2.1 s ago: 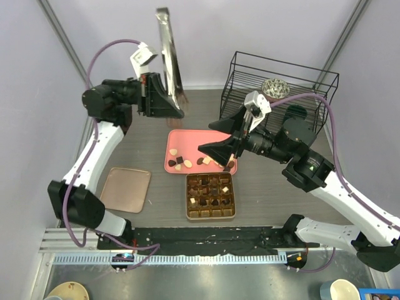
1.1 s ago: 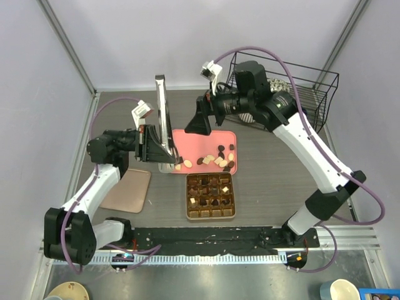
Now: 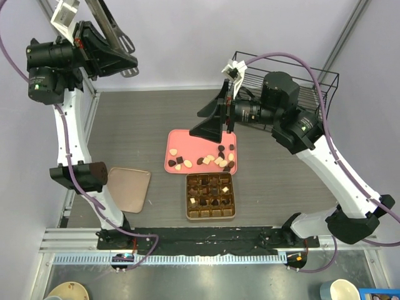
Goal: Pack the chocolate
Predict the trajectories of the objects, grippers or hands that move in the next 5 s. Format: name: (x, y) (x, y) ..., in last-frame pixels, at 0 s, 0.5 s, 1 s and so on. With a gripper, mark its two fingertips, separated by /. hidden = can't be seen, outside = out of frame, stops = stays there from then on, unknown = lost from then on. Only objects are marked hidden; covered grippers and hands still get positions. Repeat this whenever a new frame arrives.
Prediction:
metal tongs: (109, 26) (66, 23) (151, 99) (184, 140) (192, 152) (192, 156) (189, 159) (189, 159) (190, 157) (192, 148) (197, 136)
robot's left gripper: (138, 61)/(138, 62) (116, 40)/(117, 42) (172, 143)/(172, 144) (176, 171)/(176, 172) (180, 183)/(180, 184) (180, 188)/(180, 189) (178, 190)/(178, 191) (178, 191)/(178, 192) (177, 190)/(177, 191) (170, 173)/(172, 198) (141, 156)/(156, 177)
robot's right gripper: (189, 132)/(197, 114) (182, 141)/(192, 121) (193, 151)/(203, 128) (200, 163)/(209, 138) (194, 168)/(198, 140) (186, 168)/(189, 143) (184, 166)/(187, 147) (184, 162)/(186, 148) (184, 161)/(186, 147) (185, 150)/(189, 141) (195, 132)/(195, 132)

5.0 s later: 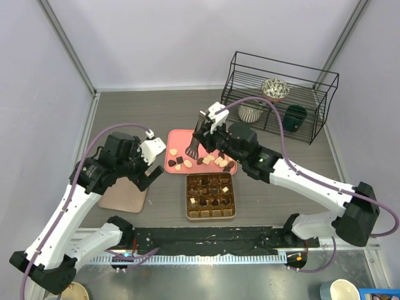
metal tongs: (198, 135) (187, 134) (182, 136) (177, 139) (177, 141) (176, 142) (175, 141) (176, 141) (181, 140) (190, 135) (221, 157)
dark square chocolate: (179, 160) (179, 160) (179, 160) (179, 160) (179, 160) (179, 160) (179, 160) (180, 160) (181, 156) (188, 151) (214, 180)
robot's left gripper: (139, 159)/(154, 179) (122, 152)/(143, 162) (125, 154)/(144, 164) stops
robot's right gripper: (195, 133)/(195, 132) (186, 132)/(186, 131) (176, 135)/(180, 132) (173, 137)/(180, 133) (173, 138)/(179, 134) (172, 139)/(178, 135) (170, 139)/(177, 134) (173, 141)/(181, 136) (177, 141)/(181, 138) (184, 131)/(189, 128) (218, 159)/(224, 156)

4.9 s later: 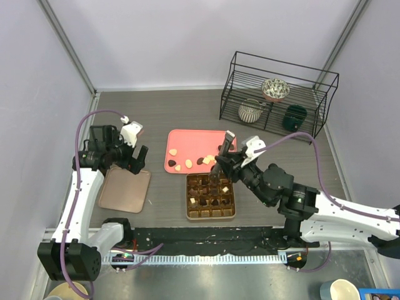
metal tongs: (222, 156) (213, 167) (204, 178) (195, 188) (194, 191) (193, 191) (193, 191) (186, 173) (176, 149) (169, 140) (164, 135)
dark square chocolate: (214, 179) (208, 189) (201, 199) (194, 208) (194, 212) stops
robot's left gripper: (126, 153)/(144, 164) (126, 154)/(145, 165) (126, 154)/(144, 165) (126, 154)/(144, 165) (125, 155)/(144, 167) (125, 156)/(144, 167) (125, 156)/(144, 167) (125, 155)/(144, 167) (121, 150)/(140, 161) (115, 150)/(135, 159) (114, 150)/(134, 159)
robot's right gripper: (217, 156)/(222, 152) (222, 175)/(227, 172) (203, 186)/(207, 182) (190, 187)/(194, 182) (189, 189)/(193, 185) (187, 190)/(193, 184) (187, 191)/(193, 184) (185, 182)/(190, 177) (171, 136)/(175, 133) (161, 132)/(169, 125) (162, 130)/(171, 124)

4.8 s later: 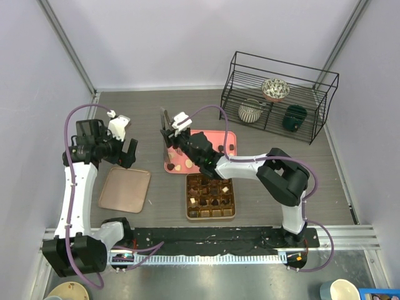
metal tongs: (168, 136) (155, 134) (147, 134) (147, 134) (148, 134) (150, 135) (152, 136) (164, 134) (177, 132) (188, 129) (189, 130)
robot's left gripper: (115, 150)/(135, 159) (115, 149)/(135, 159) (119, 151)/(138, 160) (119, 144)/(135, 149) (124, 141)/(136, 146) (131, 148)/(134, 149) (136, 149)/(136, 149) (148, 131)/(148, 131) (167, 144)/(167, 144) (170, 147)/(170, 147) (170, 150)/(170, 150)
robot's right gripper: (161, 130)/(171, 124) (166, 131)/(170, 128) (170, 132)/(175, 129) (177, 136)/(183, 133) (178, 138)/(184, 135) (180, 138)/(186, 136) (180, 142)/(187, 139) (200, 142)/(211, 131) (201, 132)/(203, 125) (195, 133)/(195, 121) (181, 136)/(182, 121)

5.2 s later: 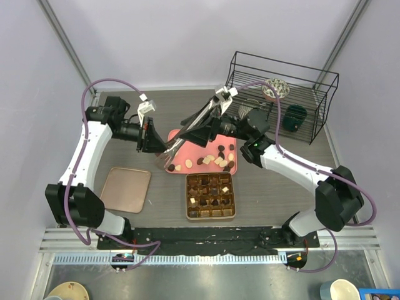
metal tongs: (189, 131) (188, 131) (188, 130) (184, 126) (181, 130) (179, 133) (179, 136) (179, 137) (181, 137) (191, 143) (206, 163)
white rounded chocolate: (174, 152) (174, 152) hidden (174, 152) (174, 152) (174, 152) (174, 152) (175, 152) (176, 152) (182, 157) (193, 177)
robot's left gripper: (170, 151)/(170, 151) (169, 152)/(169, 152) (157, 142)/(163, 159) (119, 134)/(139, 148) (119, 144)/(139, 155) (120, 146)/(139, 158) (119, 145)/(139, 158) (119, 146)/(138, 158) (118, 149)/(138, 162) (117, 157)/(137, 170) (116, 163)/(136, 176)
robot's right gripper: (179, 135)/(181, 123) (179, 131)/(180, 128) (182, 136)/(183, 133) (175, 129)/(178, 125) (176, 136)/(181, 132) (172, 135)/(181, 129) (172, 136)/(181, 131) (173, 140)/(182, 134) (175, 140)/(181, 136) (182, 135)/(188, 131) (204, 164)/(209, 159)

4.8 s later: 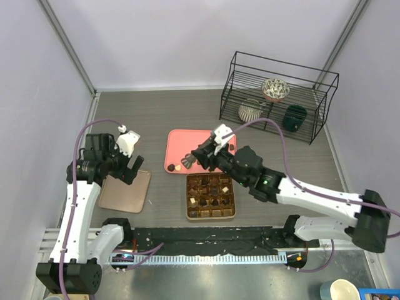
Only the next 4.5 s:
metal tongs: (201, 149) (214, 179) (215, 186) (215, 191) (212, 186) (200, 157) (189, 134) (190, 138) (193, 144) (193, 146)
white rounded chocolate: (188, 163) (201, 194) (205, 204) (207, 210) (205, 213) stops
robot's right gripper: (193, 150)/(199, 145) (207, 179)/(211, 174) (208, 192)/(212, 186) (207, 194)/(212, 187) (206, 193)/(211, 185) (189, 165)/(195, 159) (181, 134)/(187, 129) (180, 138)/(188, 132) (185, 146)/(193, 140) (187, 148)/(194, 143)

